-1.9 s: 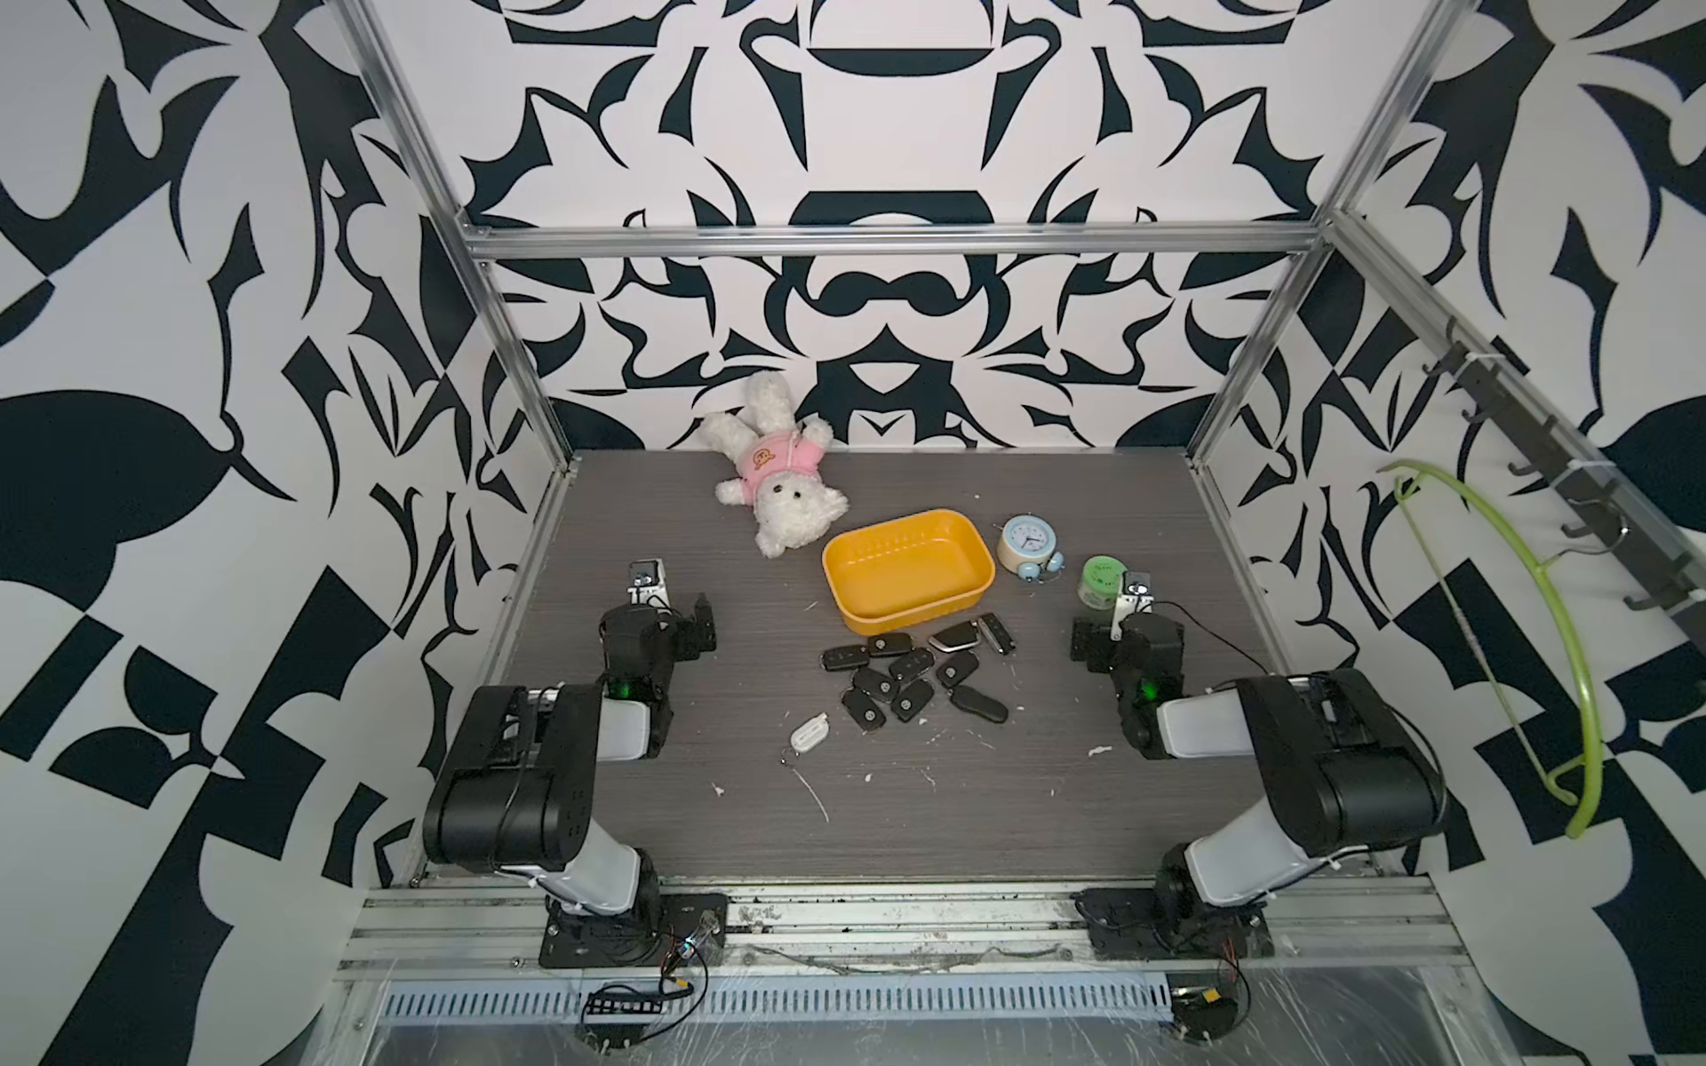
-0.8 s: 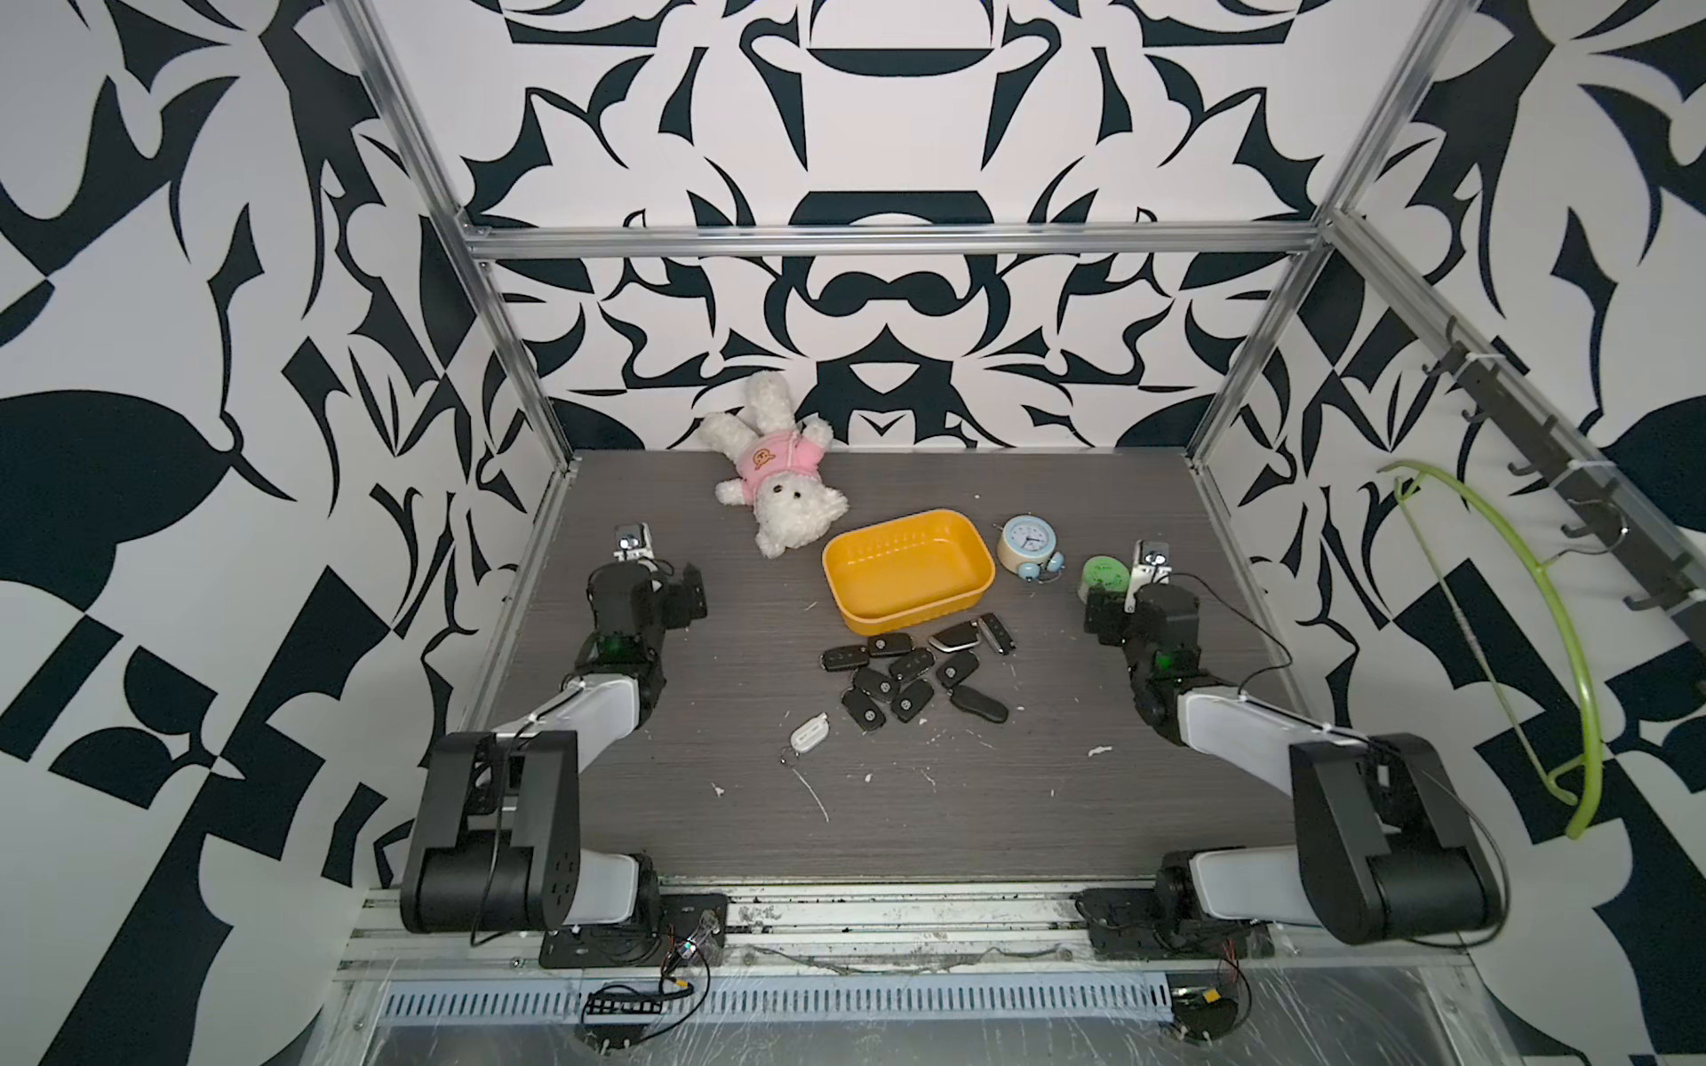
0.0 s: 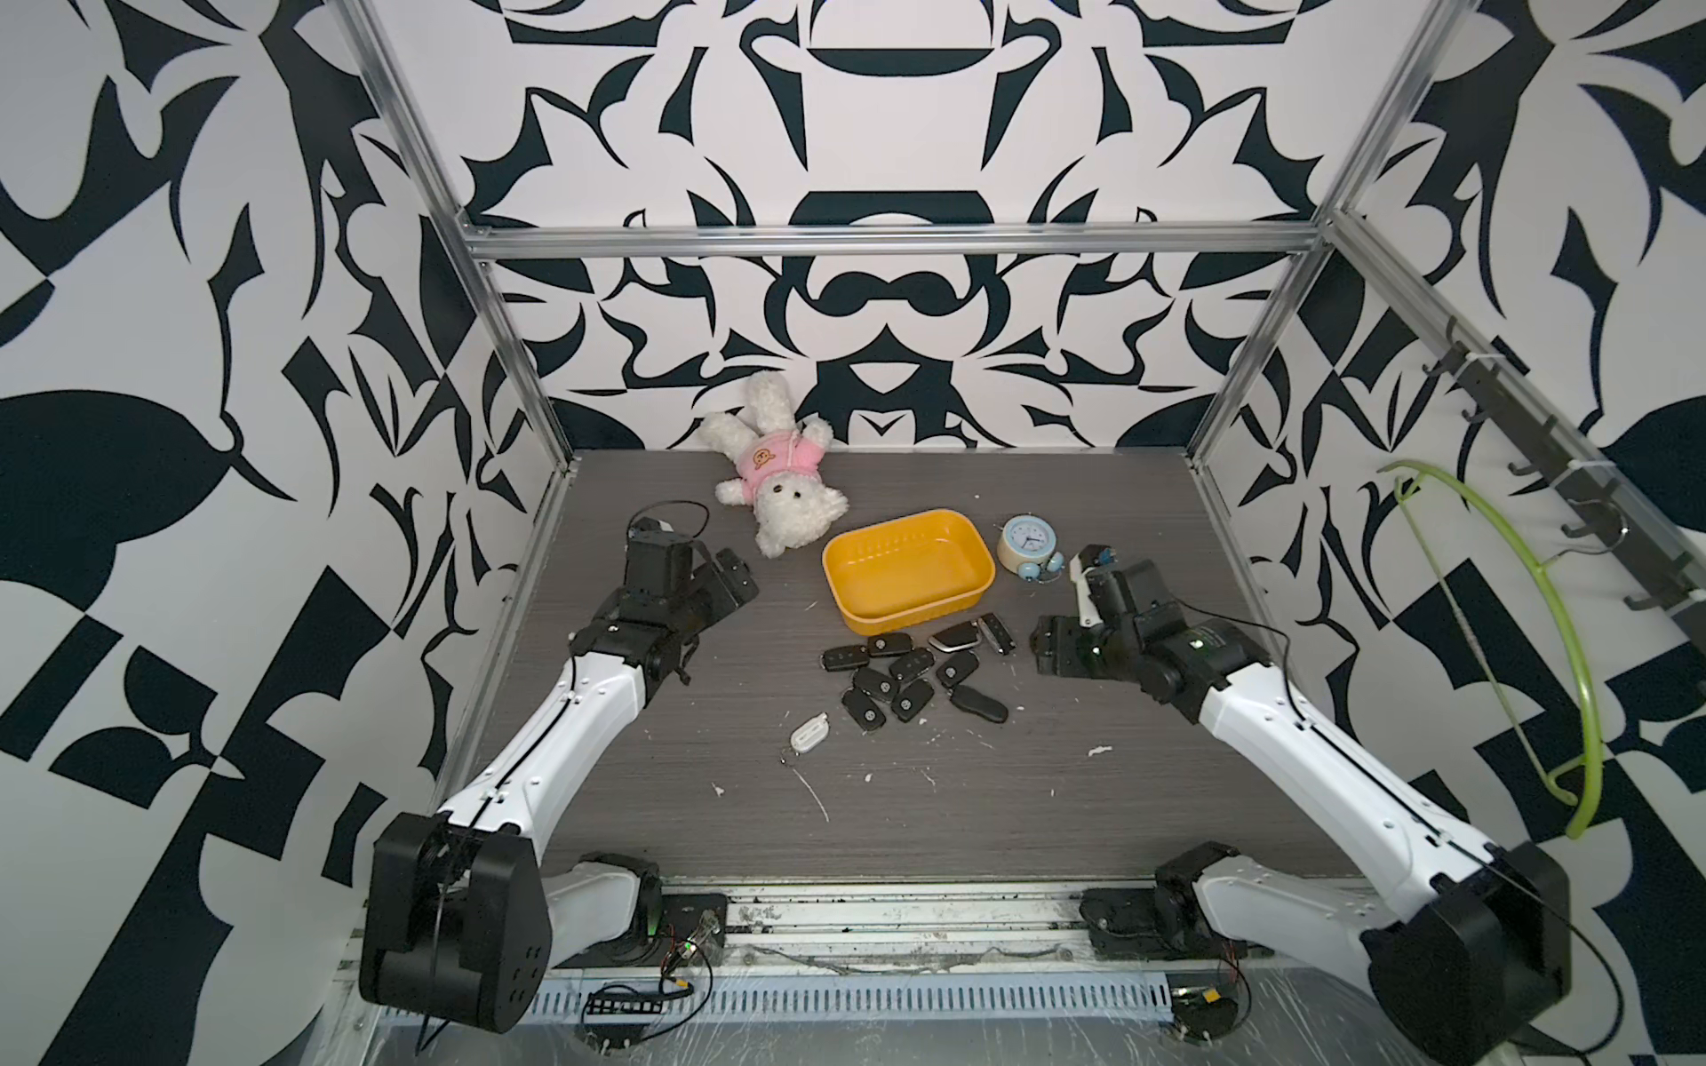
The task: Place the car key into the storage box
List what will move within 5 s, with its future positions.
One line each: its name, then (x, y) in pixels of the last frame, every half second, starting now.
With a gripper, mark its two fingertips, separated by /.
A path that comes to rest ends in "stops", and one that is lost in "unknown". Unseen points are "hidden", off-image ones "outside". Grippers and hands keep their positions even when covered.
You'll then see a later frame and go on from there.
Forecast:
long black car key: (978, 704) hidden (978, 704) (978, 704) (980, 707) (985, 669) (967, 602) (947, 557) (944, 559) (944, 571) (944, 573)
robot's left gripper: (694, 603)/(748, 567) (724, 631)/(774, 590) (726, 634)/(775, 592) (726, 635)/(775, 591) (725, 635)/(773, 591) (720, 635)/(768, 591) (718, 637)/(766, 593) (716, 649)/(765, 605) (721, 652)/(769, 608) stops
robot's right gripper: (1028, 640)/(1078, 644) (963, 713)/(1002, 700) (956, 712)/(986, 693) (958, 715)/(981, 697) (962, 715)/(977, 703) (966, 667)/(984, 656) (947, 599)/(966, 590) (935, 550)/(953, 545) (926, 564)/(943, 559) (922, 568)/(948, 563) (929, 540)/(962, 533)

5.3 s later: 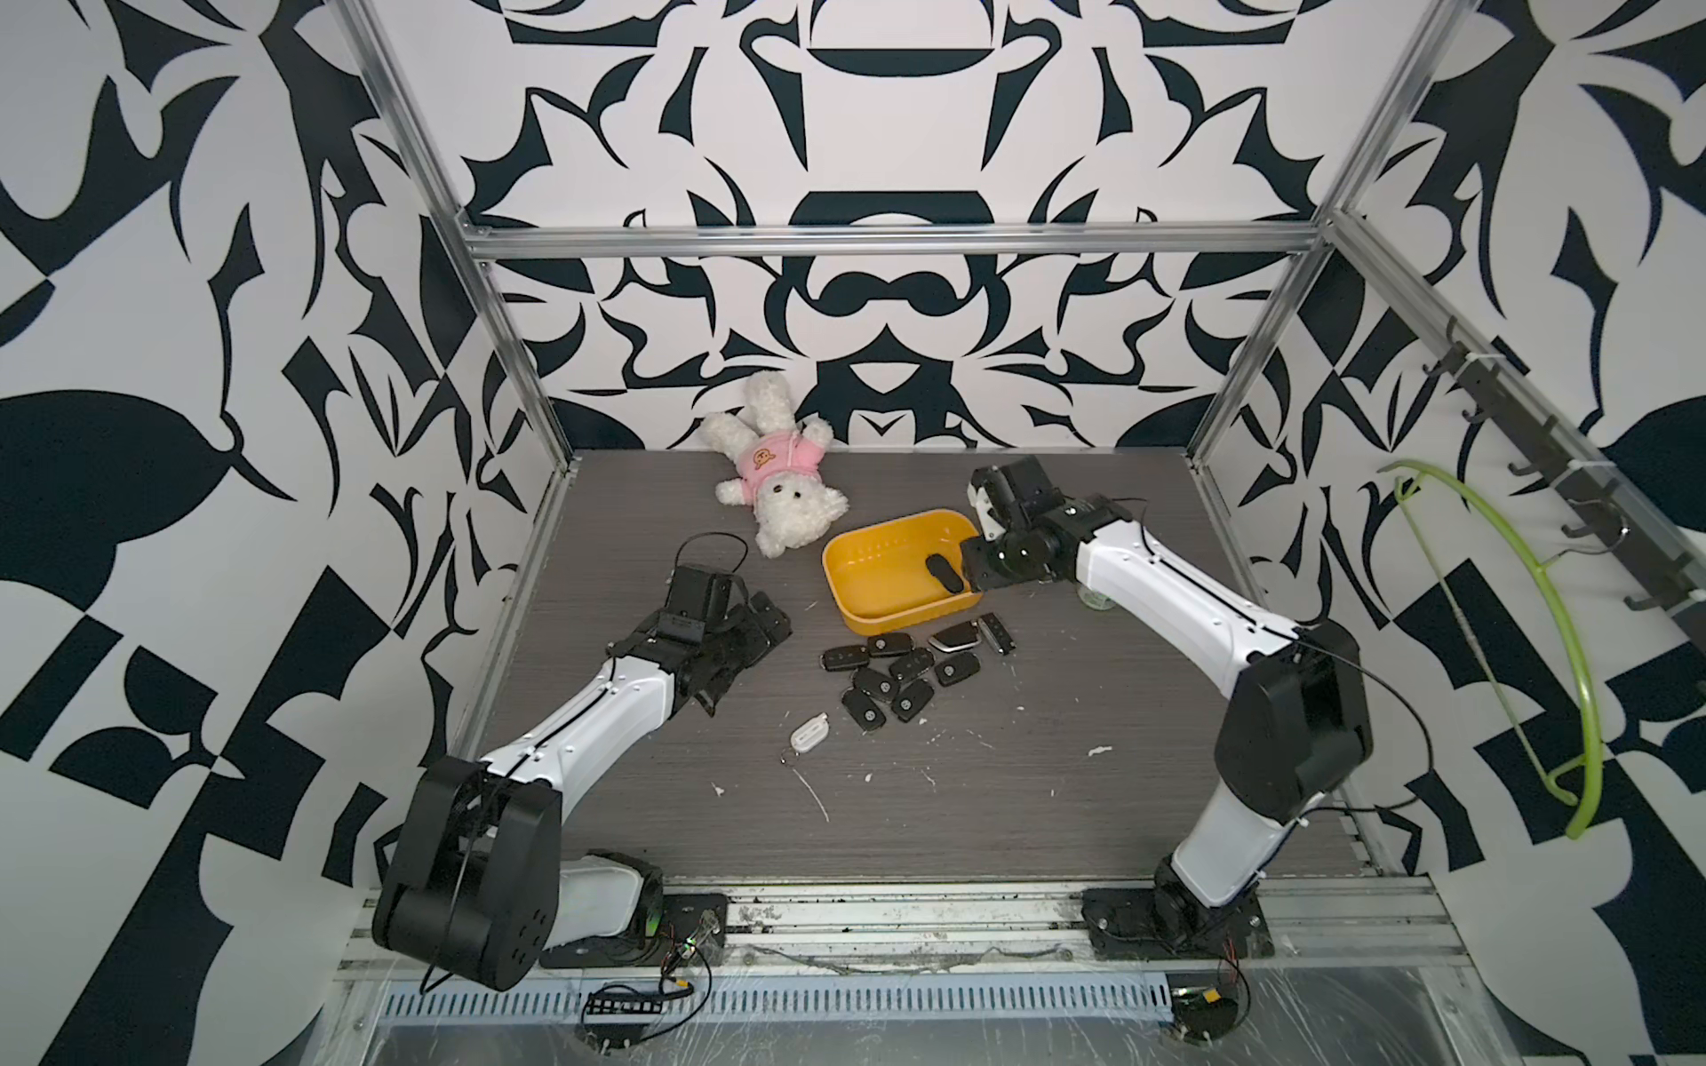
slim black and silver car key: (997, 634) (997, 634) (997, 634) (997, 634) (999, 635) (1007, 630) (1006, 588) (961, 561) (918, 568) stops
robot's left gripper: (740, 662)/(787, 620) (752, 659)/(798, 617) (752, 659)/(798, 616) (751, 661)/(797, 619) (749, 662)/(795, 619) (741, 662)/(788, 618) (735, 663)/(781, 618) (715, 664)/(760, 616) (704, 671)/(748, 621) (706, 671)/(750, 622) (711, 679)/(764, 640)
robot's right gripper: (961, 570)/(994, 563) (998, 643)/(1030, 639) (986, 656)/(1014, 652) (978, 641)/(1008, 635) (980, 633)/(999, 629) (991, 638)/(1011, 635) (993, 593)/(1014, 592) (936, 553)/(955, 554) (900, 564)/(918, 562) (905, 576)/(924, 572) (893, 563)/(921, 557)

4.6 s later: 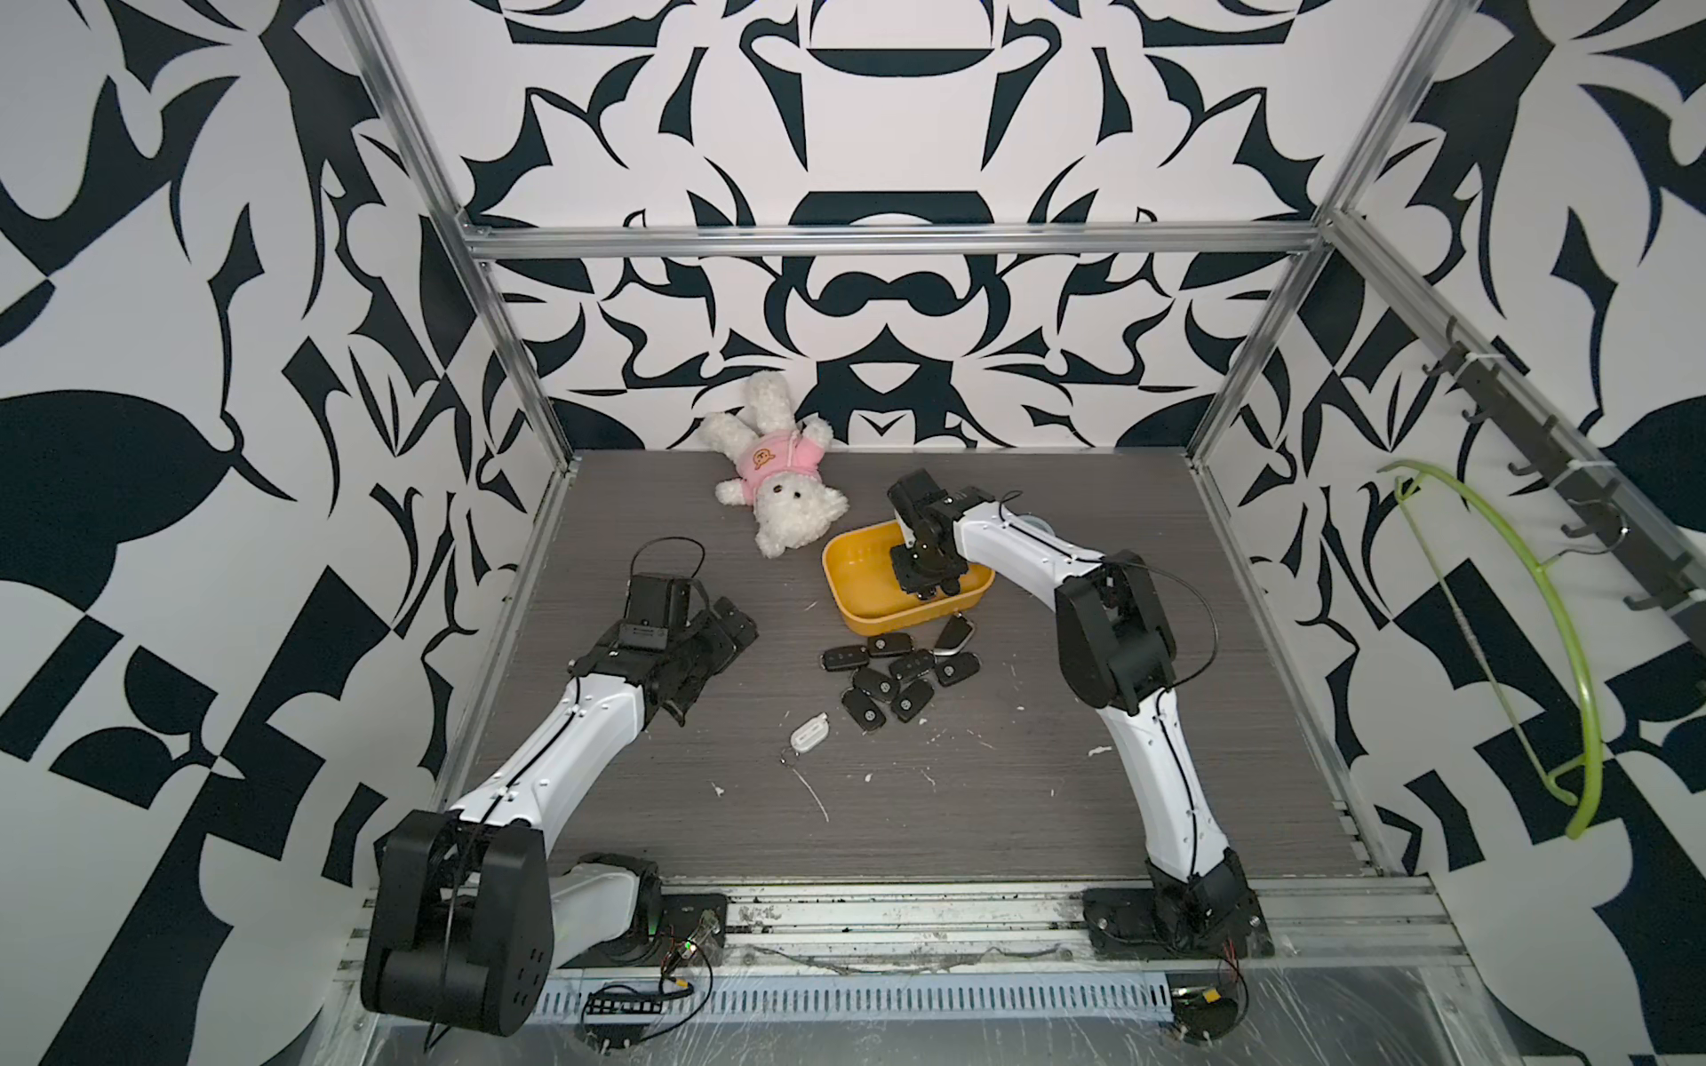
robot's left gripper: (707, 671)/(753, 624) (715, 680)/(770, 645) (751, 695)/(812, 688) (804, 718)/(851, 733) (802, 714)/(844, 733) (802, 724)/(840, 741) (810, 735)/(843, 749) (815, 739)/(836, 747) (812, 717)/(833, 726) (850, 601)/(872, 605) (859, 559)/(880, 558)
robot's right gripper: (904, 579)/(924, 574) (893, 549)/(920, 544) (929, 579)/(991, 576) (939, 649)/(1001, 656) (943, 645)/(1004, 655) (946, 642)/(1009, 653) (952, 639)/(1015, 650) stops

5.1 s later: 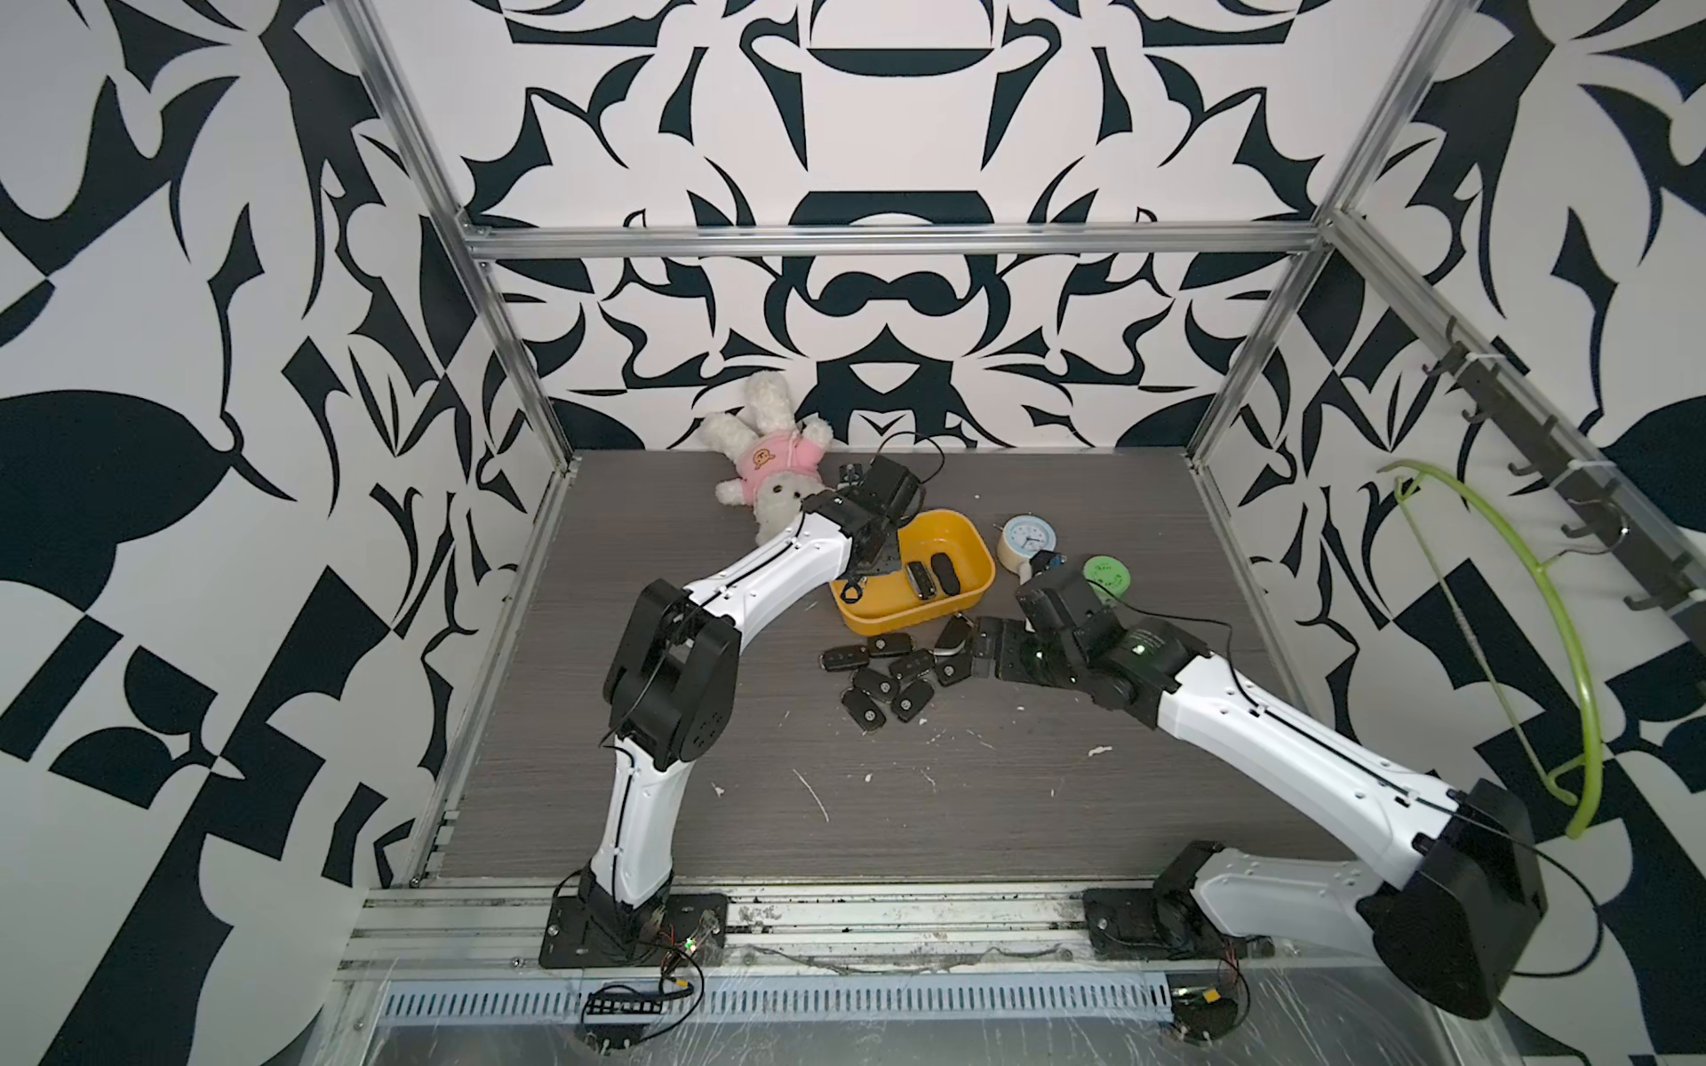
robot's left gripper: (855, 559)/(875, 556) (859, 582)/(878, 577) (849, 592)/(878, 582) (839, 572)/(895, 554) (801, 599)/(865, 577) (759, 667)/(822, 639) stops
robot's right gripper: (965, 643)/(1030, 653) (968, 647)/(1033, 658) (969, 651)/(1035, 662) (961, 660)/(1022, 672) (919, 644)/(977, 640) (913, 648)/(966, 643) (904, 653)/(955, 647) (908, 684)/(959, 676) (922, 682)/(964, 670) (933, 681)/(959, 674) (938, 680)/(957, 675)

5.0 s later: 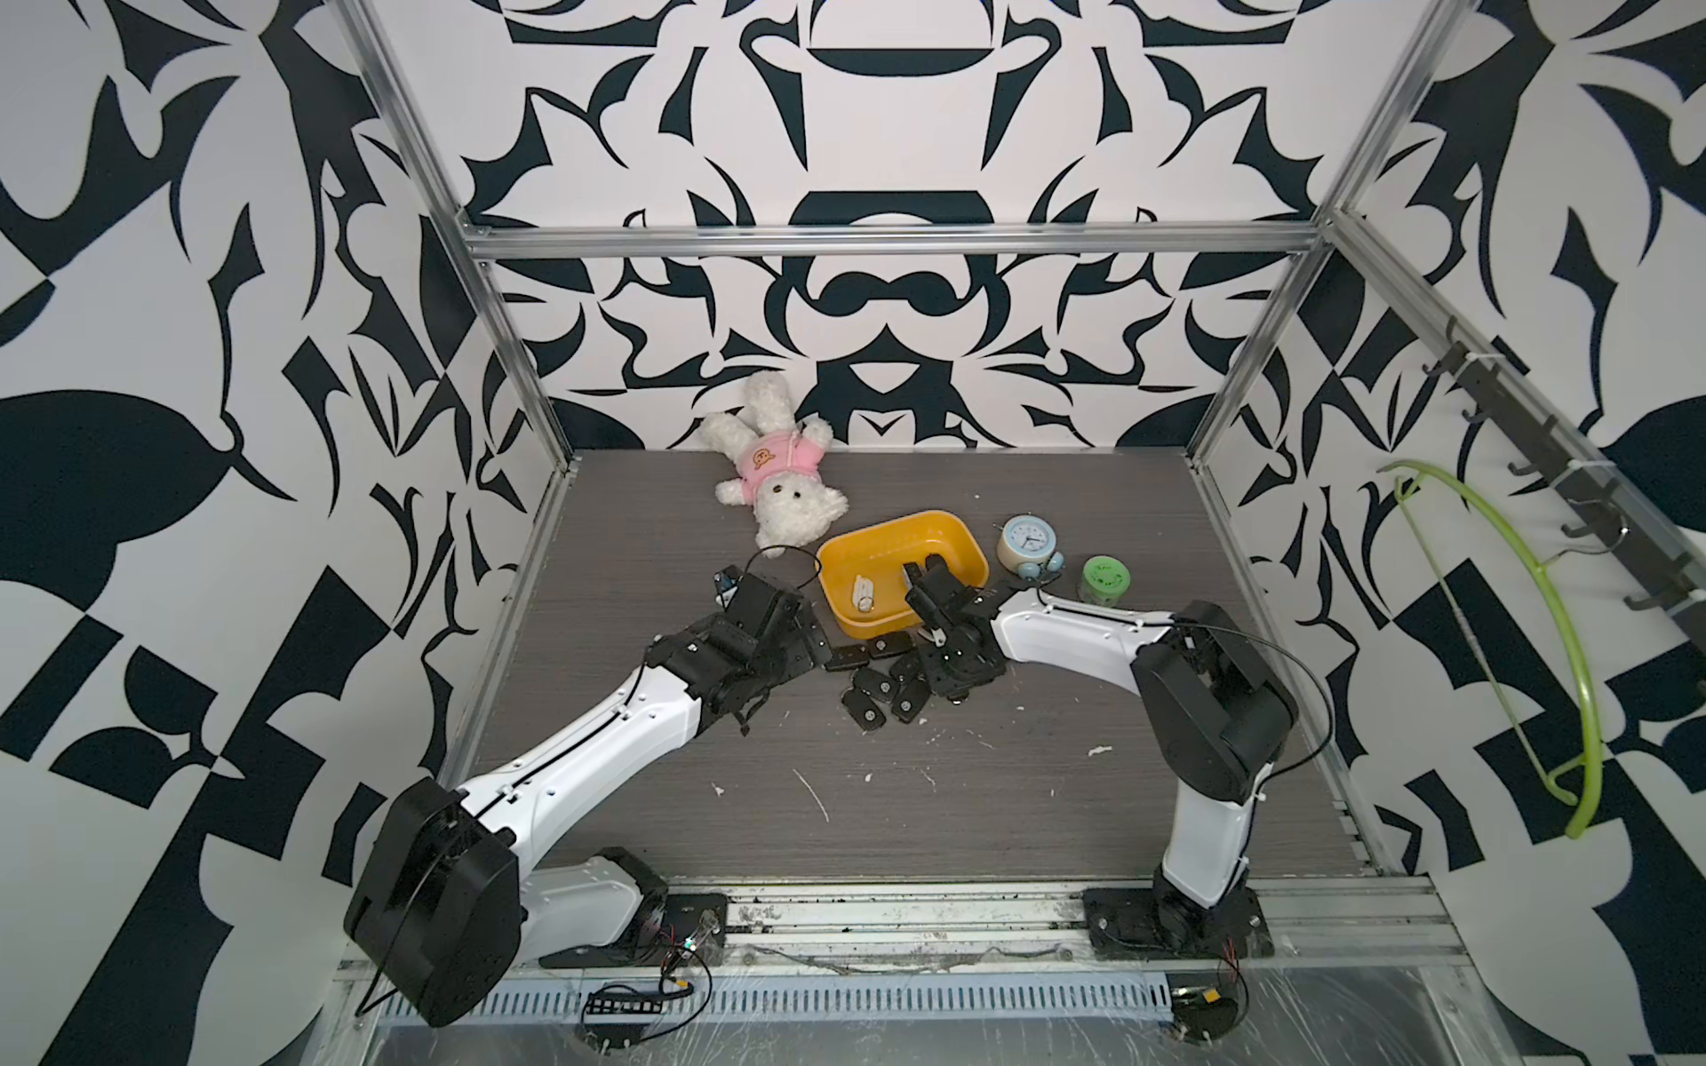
black car key fob: (949, 677) (949, 642) (901, 578) (890, 578) stops
robot's left gripper: (759, 667)/(821, 635) (751, 663)/(812, 630) (729, 684)/(787, 645) (724, 685)/(781, 645) (727, 689)/(784, 650) (730, 691)/(787, 651) (746, 690)/(801, 650) stops
robot's right gripper: (938, 680)/(957, 675) (936, 642)/(955, 638) (888, 578)/(907, 574) (879, 579)/(896, 577) (871, 582)/(894, 579) (883, 561)/(909, 557) (910, 639)/(947, 636) (881, 711)/(930, 705) (878, 708)/(925, 701) (886, 713)/(932, 705) (891, 714)/(937, 703)

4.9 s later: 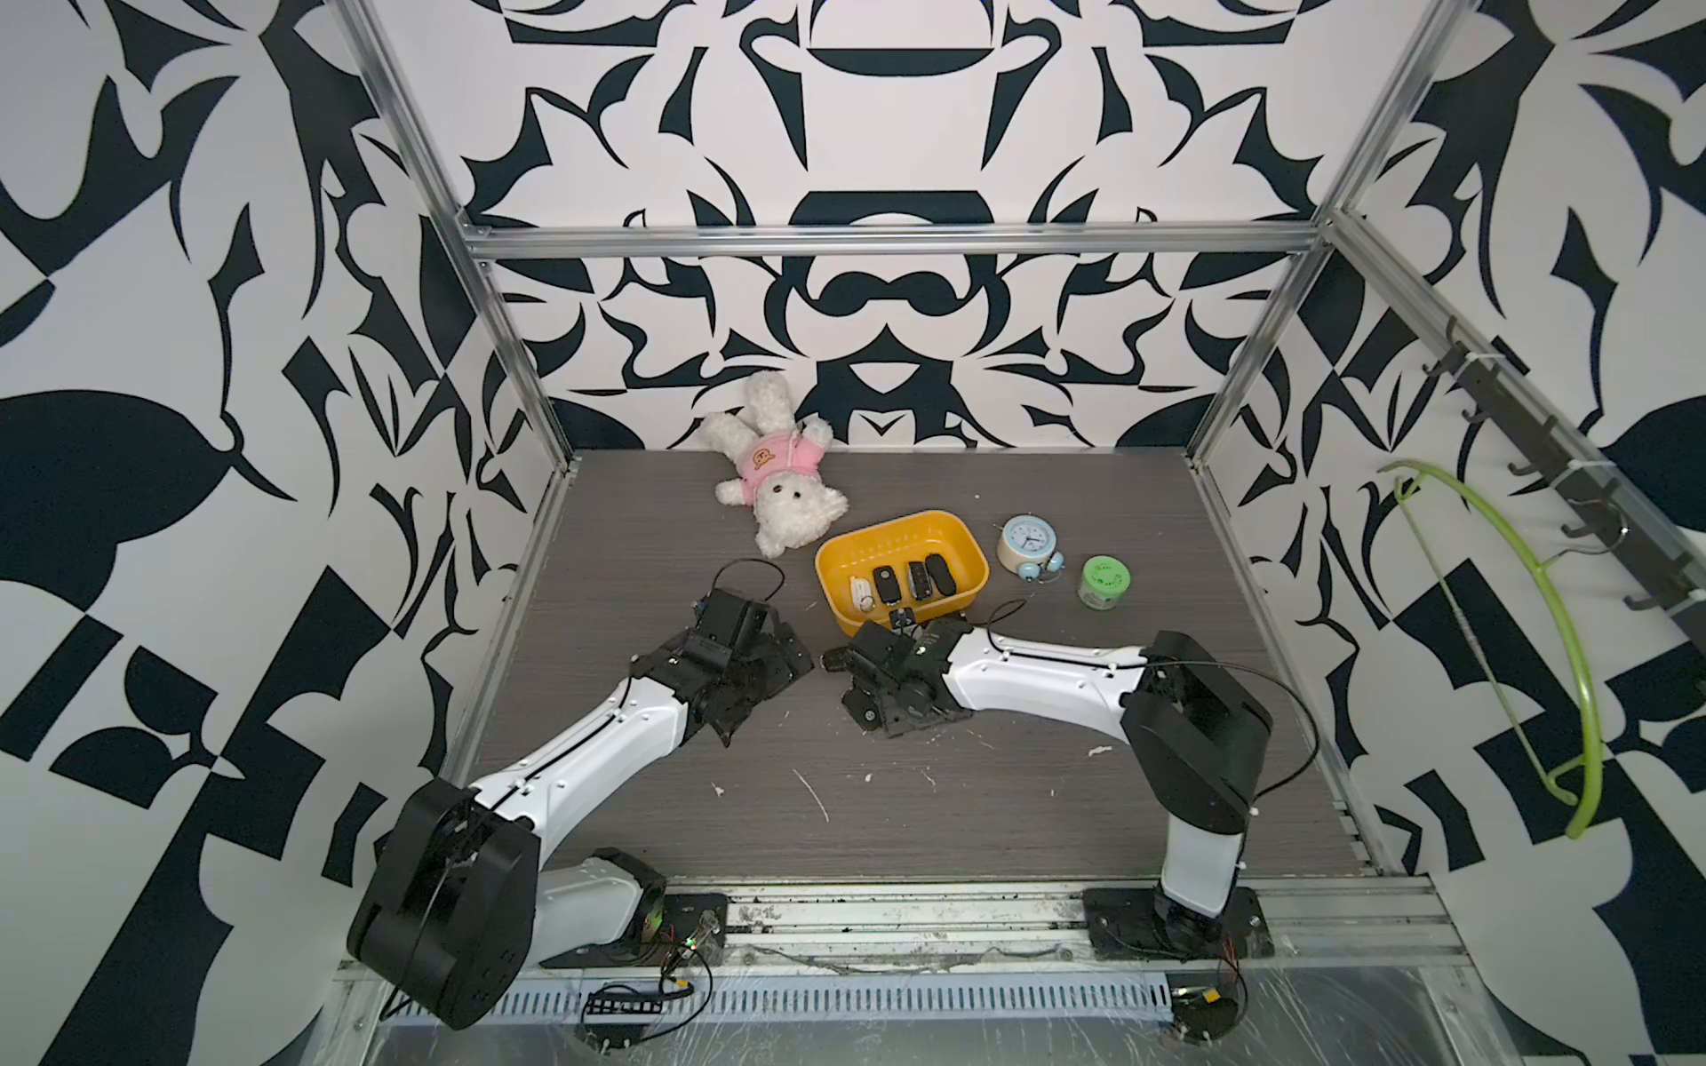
black car key fob: hidden hidden (912, 698) (912, 697) (913, 694) (924, 693) (932, 693) (922, 662) (907, 623) (893, 584) (882, 569)
robot's right gripper: (895, 714)/(942, 704) (889, 717)/(935, 705) (915, 711)/(962, 702) (899, 695)/(946, 691) (903, 699)/(949, 697) (918, 687)/(943, 688) (921, 688)/(942, 688) (928, 634)/(950, 634) (913, 560)/(933, 559) (879, 586)/(897, 585) (865, 582)/(896, 581)

